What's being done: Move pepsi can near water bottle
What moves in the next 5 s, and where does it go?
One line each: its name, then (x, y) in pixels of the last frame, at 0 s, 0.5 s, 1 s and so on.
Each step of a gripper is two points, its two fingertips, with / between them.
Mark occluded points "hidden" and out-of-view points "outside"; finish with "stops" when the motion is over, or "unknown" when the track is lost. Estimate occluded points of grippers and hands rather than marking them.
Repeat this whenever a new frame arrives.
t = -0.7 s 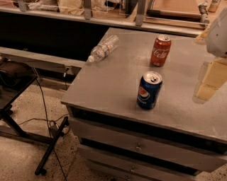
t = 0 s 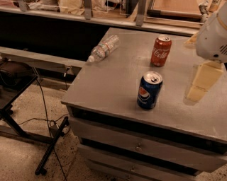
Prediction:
blue pepsi can: (149, 90) (149, 90) (149, 89) (149, 87) (149, 85) (143, 63) (136, 42) (131, 36) (127, 30) (123, 30) (120, 39)
robot gripper with yellow fingers: (189, 103)/(185, 46) (164, 105)/(157, 55) (153, 101)/(147, 61) (151, 95)/(146, 64) (148, 88)/(144, 67) (140, 66)/(138, 46) (132, 43)/(131, 24) (126, 36)/(128, 21) (120, 29)/(125, 17) (115, 28)/(123, 19) (112, 37)/(121, 29)

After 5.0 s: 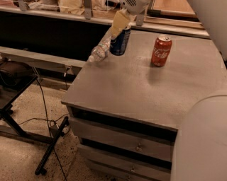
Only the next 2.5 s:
blue pepsi can: (120, 39) (119, 43) (118, 47) (118, 50) (117, 51) (117, 52)
robot gripper with yellow fingers: (112, 37)/(121, 29) (110, 42)/(120, 34) (110, 46)/(119, 37) (111, 49)/(119, 39) (115, 48)/(121, 39) (120, 48)/(124, 40)

